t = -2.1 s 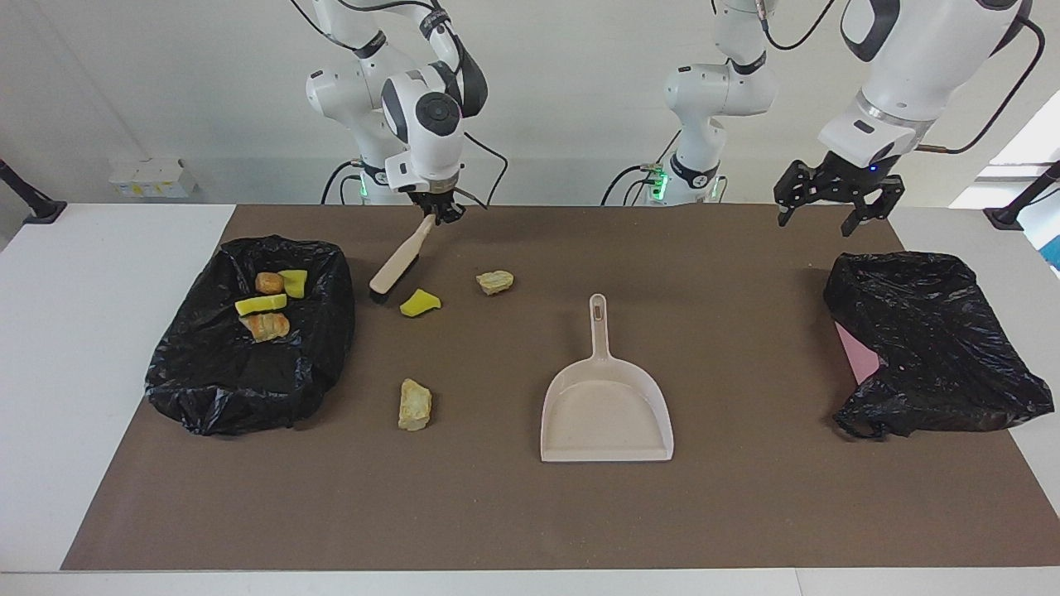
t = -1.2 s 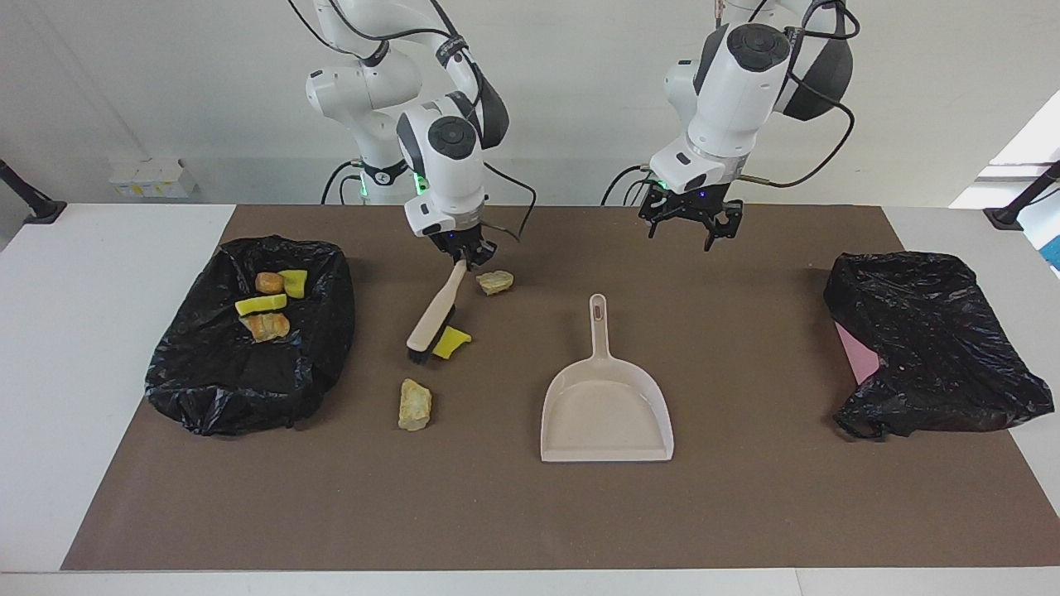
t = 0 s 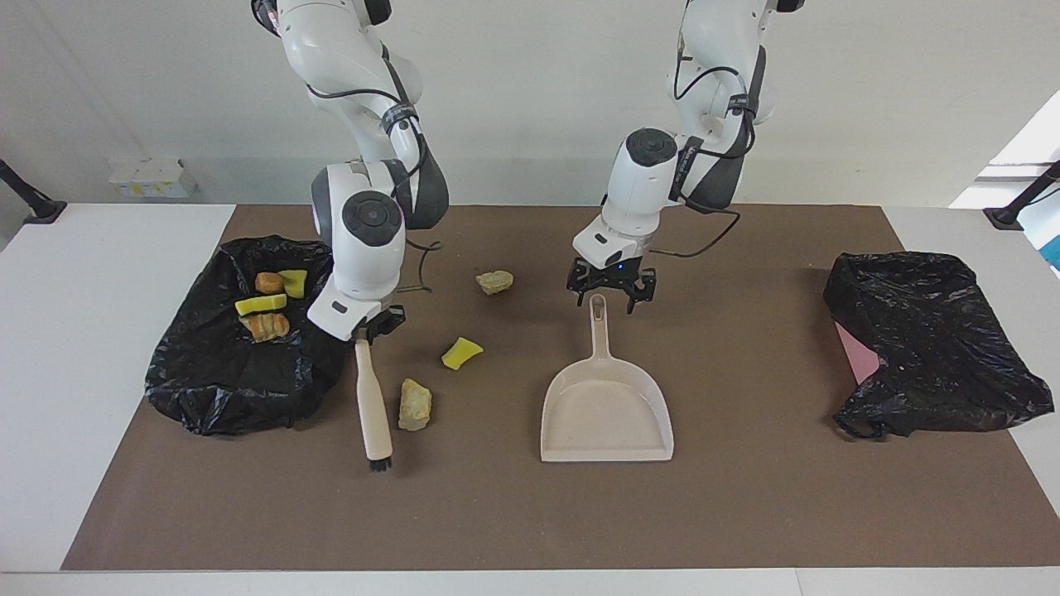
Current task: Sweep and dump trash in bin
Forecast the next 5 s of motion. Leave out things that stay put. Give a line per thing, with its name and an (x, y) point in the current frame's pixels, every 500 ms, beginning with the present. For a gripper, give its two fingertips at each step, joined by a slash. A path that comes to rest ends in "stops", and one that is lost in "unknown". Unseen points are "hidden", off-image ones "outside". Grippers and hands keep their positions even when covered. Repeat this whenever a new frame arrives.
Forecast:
beige hand brush: (371, 402) (411, 386) (451, 348) (464, 318) (453, 303) (456, 281) (465, 275) (465, 275) (460, 274) (466, 273) (485, 277)
beige dustpan: (606, 402) (604, 402) (598, 402) (591, 402) (598, 402) (637, 396) (657, 372) (666, 347) (628, 326) (592, 313) (579, 310)
yellow sponge scrap: (462, 353) (469, 345) (488, 321) (506, 295) (512, 293) (512, 293) (512, 293) (512, 293) (512, 293) (513, 293) (528, 296)
large bread piece: (414, 404) (433, 387) (472, 348) (493, 326) stops
robot's left gripper: (582, 303)/(627, 310) (578, 322)/(618, 327) (589, 326)/(604, 328) (590, 327)/(608, 330) (599, 325)/(613, 328) (648, 319)/(663, 323) (703, 297)/(717, 305) (742, 296)/(751, 308) (704, 290)/(710, 303) (661, 284)/(665, 296) (650, 283)/(654, 295)
robot's right gripper: (353, 343)/(367, 341) (382, 334)/(395, 331) (426, 296)/(438, 293) (449, 266)/(460, 263) (437, 249)/(448, 247) (448, 225)/(460, 226) (465, 222)/(477, 223) (469, 225)/(480, 226) (465, 226)/(476, 228) (469, 222)/(480, 224) (500, 235)/(510, 238)

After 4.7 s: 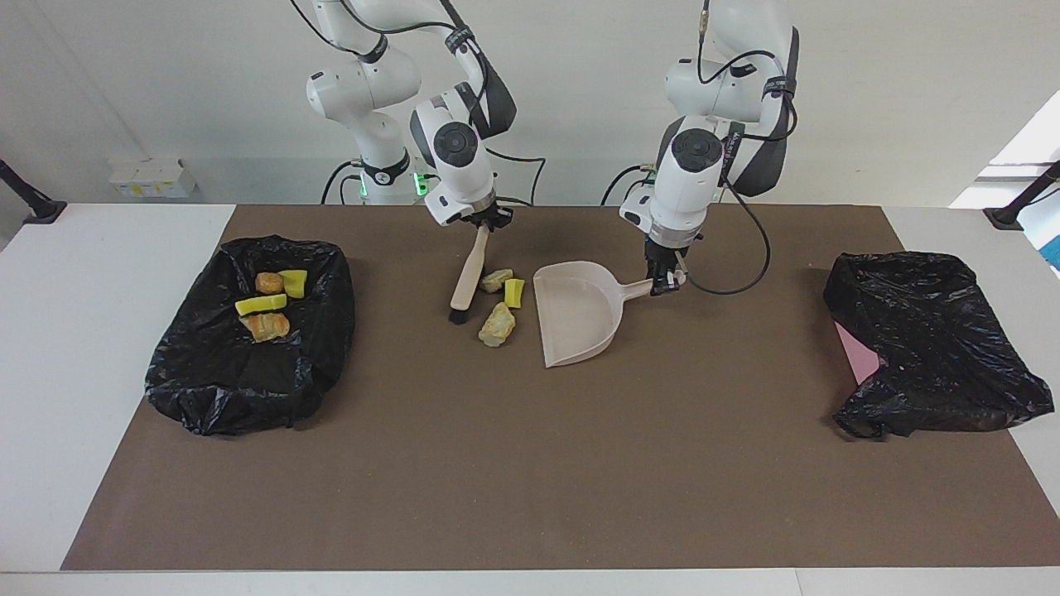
beige hand brush: (470, 273) (496, 280) (530, 280) (526, 289) (487, 336) (508, 328) (522, 289) (528, 258) (536, 230) (560, 215) (559, 222)
beige dustpan: (581, 310) (577, 310) (576, 310) (578, 311) (580, 313) (581, 313) (583, 315) (586, 318) (625, 337) (682, 336) (760, 320)
yellow sponge scrap: (513, 293) (538, 297) (569, 308) (572, 308) (578, 310) (580, 309) (587, 301) (591, 303) (630, 321) (684, 318) (762, 303)
small bread piece: (495, 280) (520, 283) (556, 291) (554, 293) (555, 295) (557, 296) (558, 297) (561, 299) (598, 319) (651, 317) (728, 300)
large bread piece: (497, 324) (500, 326) (529, 337) (534, 351) (536, 356) (545, 351) (572, 335) (576, 337) (619, 357) (679, 359) (758, 343)
robot's left gripper: (652, 283)/(656, 295) (646, 284)/(649, 296) (644, 286)/(647, 298) (647, 288)/(651, 300) (650, 289)/(654, 301) (651, 289)/(655, 301) (651, 289)/(655, 301) (654, 290)/(658, 302) (694, 303)/(701, 315) (763, 298)/(772, 311) (851, 284)/(861, 297)
robot's right gripper: (481, 227)/(491, 228) (518, 238)/(528, 241) (553, 237)/(563, 239) (523, 235)/(534, 235) (463, 291)/(475, 289) (490, 280)/(501, 278) (497, 240)/(509, 237) (511, 211)/(522, 210) (522, 188)/(533, 188) (550, 177)/(560, 177) (551, 185)/(561, 185)

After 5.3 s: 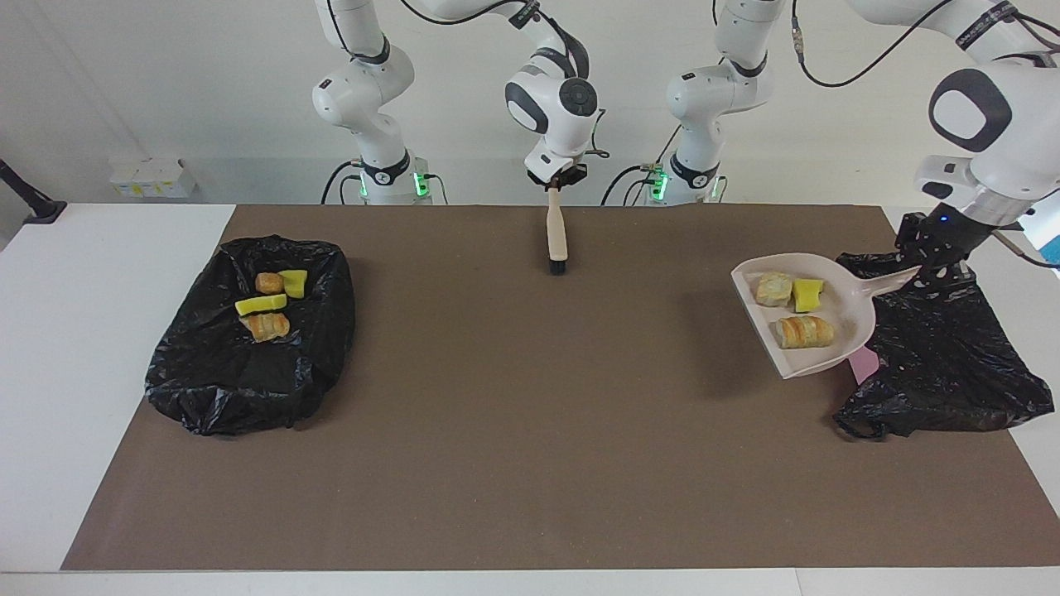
beige dustpan: (807, 310) (914, 283) (982, 294) (980, 307) (1017, 284) (979, 297) (914, 325) (831, 344) (729, 358) (639, 374) (563, 382)
yellow sponge scrap: (808, 293) (913, 269) (971, 279) (934, 306) (929, 316) (929, 316) hidden hidden (929, 316) stops
small bread piece: (773, 290) (873, 265) (924, 278) (880, 297) (873, 300) (873, 300) hidden hidden (873, 300) stops
large bread piece: (805, 333) (911, 303) (967, 317) (928, 345) (934, 353) (934, 353) hidden hidden (934, 353) stops
robot's left gripper: (899, 275)/(909, 288) (1017, 242)/(1029, 255) outside outside outside outside (983, 242)/(1003, 251) (855, 259)/(875, 265) (729, 268)/(746, 271) (622, 306)/(638, 307) (555, 309)/(571, 310)
robot's right gripper: (547, 189)/(557, 189) (544, 190)/(554, 189) (537, 193)/(557, 193) (524, 208)/(565, 209) (489, 226)/(534, 227) (427, 242)/(478, 243) (321, 238)/(376, 244) (312, 235)/(369, 238) (300, 229)/(359, 232) (283, 227)/(344, 230) (272, 214)/(331, 218)

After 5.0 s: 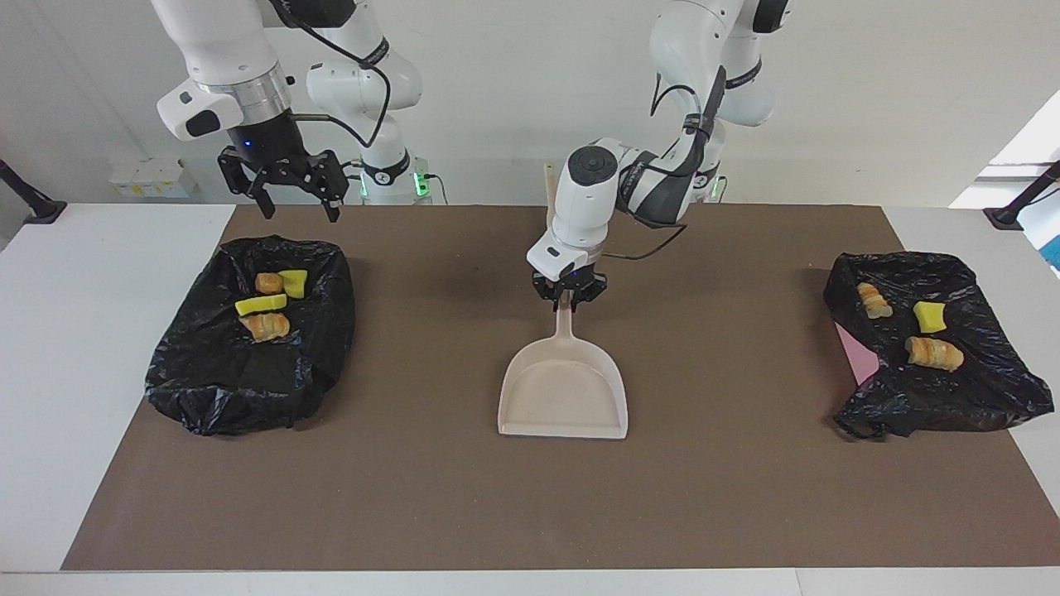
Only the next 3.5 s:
robot's left gripper: (555, 309)/(571, 310) (568, 319)/(613, 318) (642, 345)/(691, 345) (710, 344)/(762, 348) (781, 302)/(836, 305) (788, 254)/(845, 258) (797, 241)/(854, 244) (804, 227)/(862, 231)

